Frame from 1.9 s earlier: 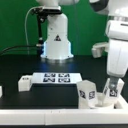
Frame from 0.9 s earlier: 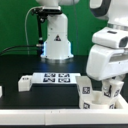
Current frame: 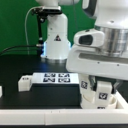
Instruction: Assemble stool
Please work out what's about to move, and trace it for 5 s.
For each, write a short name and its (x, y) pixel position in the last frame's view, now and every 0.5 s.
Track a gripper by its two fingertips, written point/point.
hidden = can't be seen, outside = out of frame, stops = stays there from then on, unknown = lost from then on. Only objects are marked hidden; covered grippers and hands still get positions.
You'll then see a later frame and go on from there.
white stool leg: (86, 85) (90, 85) (94, 85) (97, 85) (98, 85) stops
white stool leg: (103, 95) (97, 94) (92, 94) (89, 94) (89, 93) stops
gripper: (97, 91)/(110, 93) (92, 90)/(105, 94) (88, 89)/(96, 95) (86, 87)/(90, 93) (76, 77)/(84, 87) (70, 73)/(78, 82) (55, 72)/(68, 80) (44, 72)/(63, 77) (26, 75)/(48, 77) (24, 76)/(46, 76) (19, 77)/(40, 75)

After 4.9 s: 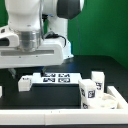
white stool leg: (26, 83) (26, 83) (26, 83) (26, 83) (26, 83) hidden (31, 74) (42, 66) (54, 58) (81, 54) (98, 57)
gripper: (18, 77)/(39, 76) (17, 77)/(37, 75) (11, 78)/(31, 77) (13, 81)/(33, 82) (13, 80)/(32, 82) (19, 82)/(30, 83) (23, 68)/(33, 69) (22, 65)/(32, 66) (53, 50)/(65, 50) (67, 49)/(79, 49) (92, 49)/(106, 47)

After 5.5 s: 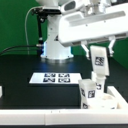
white stool leg: (98, 85) (98, 85) (98, 85) (98, 85) (98, 85) (97, 85) (96, 85) (95, 84) stops
white stool leg: (100, 63) (108, 72) (99, 73) (108, 76) (112, 80) (110, 83) (109, 86) (109, 89) stops
gripper: (96, 60)/(109, 58) (101, 66)/(114, 64) (92, 68)/(105, 65) (106, 72)/(119, 69) (107, 73)/(119, 71) (103, 78)/(116, 76) (105, 80)/(117, 78) (103, 84)/(115, 83) (103, 85)/(115, 83) (98, 83)/(121, 80) (101, 72)/(125, 69)

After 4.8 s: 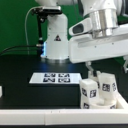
white stool leg: (95, 84) (95, 84) (95, 84) (95, 84) (95, 84) (93, 85) (92, 85) (93, 85) (93, 85) (91, 85) (91, 85)
white stool leg: (90, 93) (90, 93) (90, 93) (90, 93) (90, 93) (92, 94) (93, 95) stops
white stool leg: (108, 88) (108, 88) (108, 88) (108, 88) (108, 88) (110, 88) (112, 89) (112, 89) (114, 89) stops
gripper: (98, 76)/(122, 73) (99, 72)/(123, 69) (100, 74)/(120, 70) (103, 79)/(117, 73) (106, 83)/(117, 78) (107, 82)/(116, 80) (106, 82)/(119, 81) (110, 80)/(120, 82) (108, 80)/(123, 83) (105, 76)/outside (107, 78)/(127, 74)

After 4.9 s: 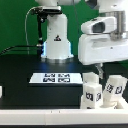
white stool leg: (114, 90) (114, 90) (114, 90) (114, 90) (114, 90) (115, 90) (115, 90) (115, 91) (114, 92) (112, 92) (110, 92)
gripper: (105, 77)/outside (110, 78)/(124, 73) (120, 79)/(121, 73) (119, 80)/(113, 72) (122, 90)/(110, 81) (117, 88)/(113, 83) (114, 87)/(119, 83) (111, 86)/(120, 84) (107, 87)/(120, 88) (107, 87)/(119, 89) (107, 86)/(116, 89)

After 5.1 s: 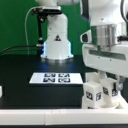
white stool leg: (93, 85) (90, 85) (90, 85) (90, 85) (90, 85) (90, 85) (90, 85) (91, 84) (91, 85) (92, 83) (95, 80)
white stool leg: (93, 95) (95, 95) (95, 95) (95, 95) (95, 95) (95, 95) (95, 95) (94, 94) (94, 94) (93, 90) (95, 89)
white stool leg: (110, 92) (109, 91) (108, 90) (109, 90) (109, 90) (109, 90) (110, 90) (111, 89) (112, 89) (115, 88) (118, 88)
round white stool seat: (100, 104) (99, 103) (99, 103) (99, 103) (99, 103) (99, 103) (99, 103) (99, 103) (99, 103) (100, 101) (100, 99)
gripper: (107, 86)/(116, 89) (102, 77)/(124, 81) (100, 75)/(126, 75) (103, 76)/(124, 72) (106, 78)/(123, 73) (105, 84)/(122, 79) (106, 85)/(117, 83) (106, 84)/(118, 83) (106, 83)/(118, 84) (108, 80)/(117, 83) (116, 80)/(117, 84)

